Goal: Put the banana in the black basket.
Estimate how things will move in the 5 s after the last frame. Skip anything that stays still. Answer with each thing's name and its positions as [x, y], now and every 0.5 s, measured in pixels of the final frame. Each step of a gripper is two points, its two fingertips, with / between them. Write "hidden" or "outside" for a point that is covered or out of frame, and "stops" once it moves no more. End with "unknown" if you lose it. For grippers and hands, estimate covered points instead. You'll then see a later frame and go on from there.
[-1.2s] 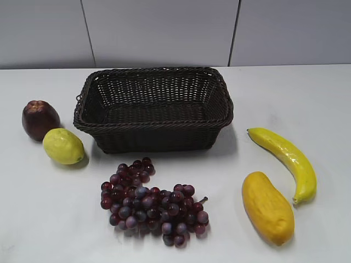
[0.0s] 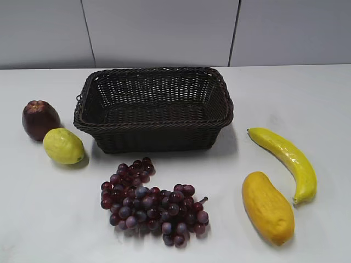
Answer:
yellow banana: [289, 158] [289, 158] [289, 158] [289, 158] [289, 158] [289, 158] [290, 150] [270, 115] [219, 62] [177, 42] [156, 79]
robot's right gripper: outside outside outside [304, 142]/[337, 138] [288, 150]/[319, 145] [284, 166]/[311, 161] [288, 169]/[304, 166] [285, 111]/[303, 110] [218, 40]/[236, 39] [164, 57]/[180, 55] [157, 83]/[173, 79]

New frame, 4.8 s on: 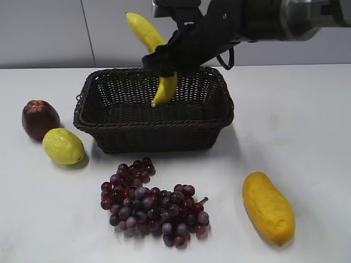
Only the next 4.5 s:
yellow banana: [159, 55] [152, 113] [149, 115] stops
robot's right gripper: [156, 73]/[171, 70] [154, 88]/[179, 81] [178, 74]/[206, 62] [258, 72]/[293, 55] [330, 140]/outside outside outside stops

